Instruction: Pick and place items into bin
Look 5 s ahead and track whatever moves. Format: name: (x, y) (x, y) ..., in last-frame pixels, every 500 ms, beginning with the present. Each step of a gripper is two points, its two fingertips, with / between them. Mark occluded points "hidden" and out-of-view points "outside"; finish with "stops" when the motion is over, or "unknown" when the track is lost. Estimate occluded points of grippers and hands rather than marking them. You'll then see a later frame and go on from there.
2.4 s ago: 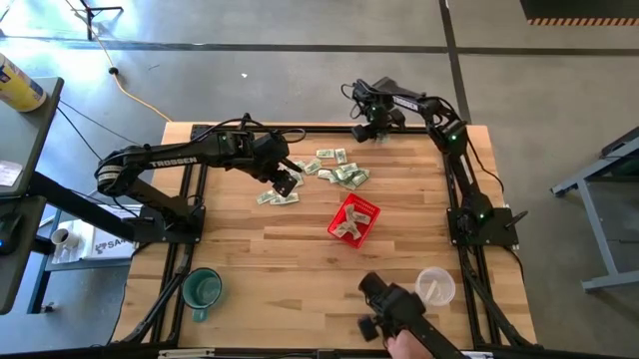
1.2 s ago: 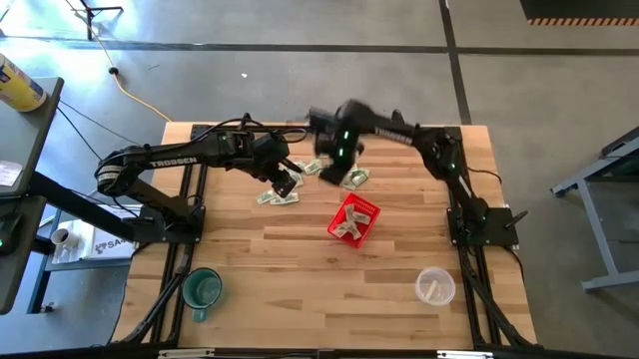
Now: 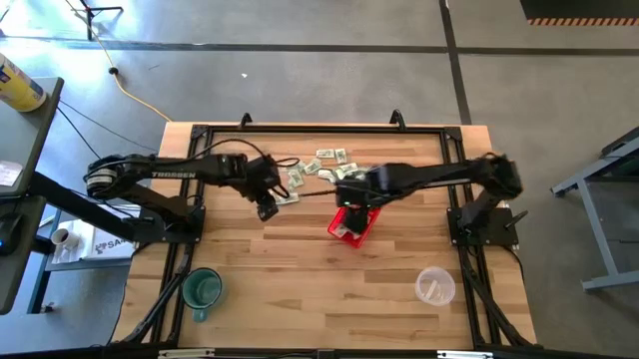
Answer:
small white packet: (290, 198) (290, 198) (291, 197) (315, 187) (341, 204) (349, 220) (350, 228) stops
small white packet: (279, 199) (279, 199) (279, 199) (280, 198) (281, 197) (281, 197) (281, 197) hidden hidden (312, 197) (350, 212)
robot's left gripper: (271, 196)/(276, 206) (287, 192)/(290, 203) (287, 190)/(291, 199) (312, 187)/(312, 188) (344, 203)/(344, 204) (351, 215)/(351, 222) (296, 194)/(299, 207) (283, 191)/(285, 203) (283, 192)/(284, 196) (314, 198)/(314, 198) (349, 209)/(349, 209)
robot's right gripper: (355, 211)/(364, 195) (374, 183)/(388, 168) (380, 170)/(392, 155) (378, 162)/(390, 147) (379, 159)/(391, 144) (382, 163)/(393, 148) (373, 160)/(384, 146) (361, 166)/(369, 152) (358, 168)/(366, 153) (369, 172)/(376, 158) (383, 168)/(393, 154)

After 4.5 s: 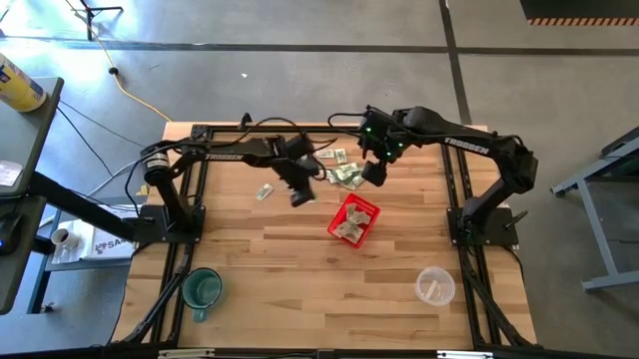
small white packet: (312, 197) (350, 212) (346, 224) stops
small white packet: (344, 174) (344, 174) (344, 174) (344, 174) (344, 174) (344, 174) (344, 174) (344, 174) (345, 171) (353, 169) (376, 173)
robot's left gripper: (314, 198)/(314, 198) (349, 209)/(349, 209) (341, 203)/(342, 213) (283, 175)/(290, 184) (276, 178)/(284, 185) (282, 186)/(290, 193) (283, 184)/(290, 192) (284, 182)/(290, 191) (277, 182)/(283, 191) stops
robot's right gripper: (369, 172)/(376, 158) (383, 168)/(393, 154) (380, 166)/(389, 152) (366, 170)/(374, 157) (362, 173)/(365, 158) (361, 182)/(362, 168) (363, 180)/(363, 175) (359, 182)/(359, 182) (355, 206)/(355, 206) (372, 169)/(374, 166) (374, 173)/(381, 159)

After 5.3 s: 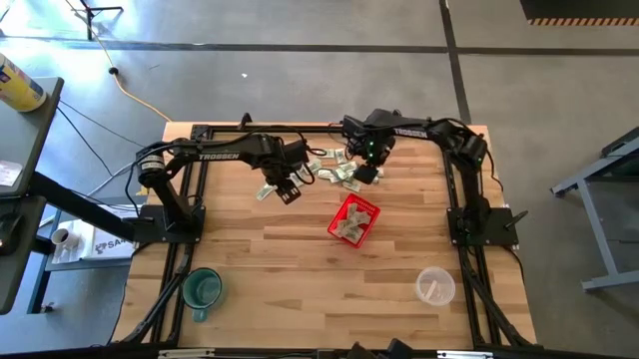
small white packet: hidden (370, 177) (370, 179) (370, 181) (370, 181) (370, 181) (370, 181) (370, 181) (372, 182) (370, 182) (347, 186)
robot's right gripper: (372, 177)/(377, 167) (370, 171)/(372, 168) (368, 174)/(371, 169) (369, 175)/(369, 175) (374, 179)/(376, 175) (370, 185)/(376, 176) (371, 182)/(374, 178) (368, 184)/(374, 176) (374, 191)/(380, 184) (376, 183)/(376, 182) (352, 209)/(353, 207)

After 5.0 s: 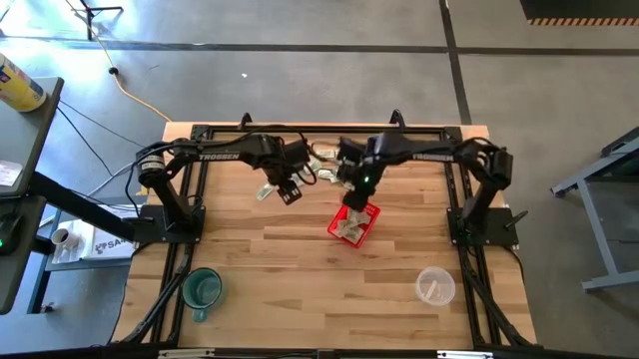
small white packet: (264, 191) (264, 191) (264, 191) (264, 191) (263, 188) (313, 175) (338, 208) (348, 225) stops
small white packet: (347, 186) (356, 212) (355, 216) (354, 220) stops
small white packet: hidden hidden hidden hidden hidden hidden (376, 173) hidden (374, 173) hidden (348, 169)
robot's left gripper: (282, 181)/(289, 191) (280, 185)/(285, 195) (272, 179)/(280, 188) (264, 188)/(273, 194) (264, 183)/(266, 185) (313, 182)/(313, 182) (348, 216)/(347, 219) (324, 200)/(325, 213) (286, 210)/(291, 221) (286, 211)/(292, 220) (294, 186)/(301, 195)
robot's right gripper: (352, 209)/(353, 207) (367, 196)/(375, 186) (382, 175)/(388, 165) (376, 175)/(381, 164) (374, 174)/(380, 163) (372, 173)/(378, 164) (392, 174)/(399, 166) (384, 182)/(388, 170) (378, 177)/(379, 166) (377, 175)/(378, 169) (366, 178)/(366, 178)

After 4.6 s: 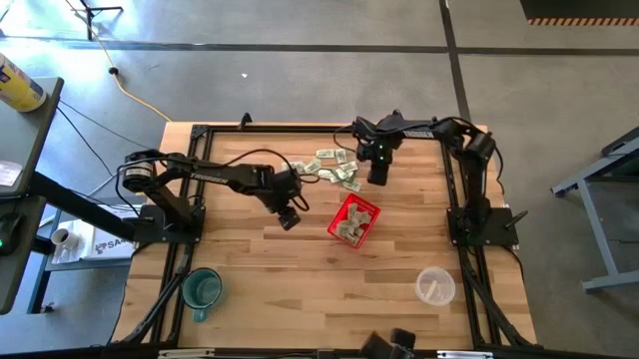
small white packet: hidden (348, 169) (350, 198) (351, 206) (352, 208) (357, 214) stops
small white packet: (313, 167) (313, 167) (312, 167) (313, 166) (316, 165) (335, 203) (340, 220) stops
small white packet: hidden hidden (297, 183) (297, 188) (297, 193) (298, 195) hidden (298, 195) (299, 195) (302, 195) (305, 194)
robot's left gripper: (287, 211)/(294, 220) (294, 176)/(302, 184) (289, 163)/(296, 171) (283, 162)/(287, 169) (297, 168)/(297, 168) (326, 199)/(326, 199) (336, 216)/(337, 220) (295, 188)/(301, 198) (303, 189)/(311, 196) (313, 185)/(315, 187) (320, 181)/(321, 182)
robot's right gripper: (378, 171)/(378, 169) (363, 192)/(364, 191) (359, 215)/(365, 203) (364, 217)/(372, 200) (364, 215)/(372, 198) (371, 195)/(381, 177) (377, 188)/(391, 171) (376, 181)/(390, 166) (374, 176)/(387, 160) (375, 170)/(388, 155) (378, 171)/(390, 156)

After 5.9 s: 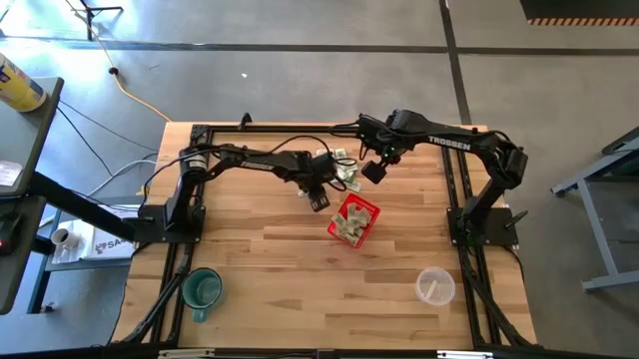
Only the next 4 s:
small white packet: (310, 192) (330, 189) hidden hidden (321, 212) (324, 214) hidden hidden (346, 202)
robot's left gripper: (318, 189)/(320, 194) (325, 182)/(325, 183) (352, 217)/(352, 220) (347, 222)/(348, 226) (320, 196)/(321, 201) (306, 192)/(308, 195) (320, 208)/(321, 218) (323, 210)/(324, 219) (321, 194)/(322, 195)
robot's right gripper: (378, 171)/(391, 157) (379, 172)/(392, 157) (395, 174)/(407, 158) (391, 171)/(403, 155) (384, 172)/(394, 155) stops

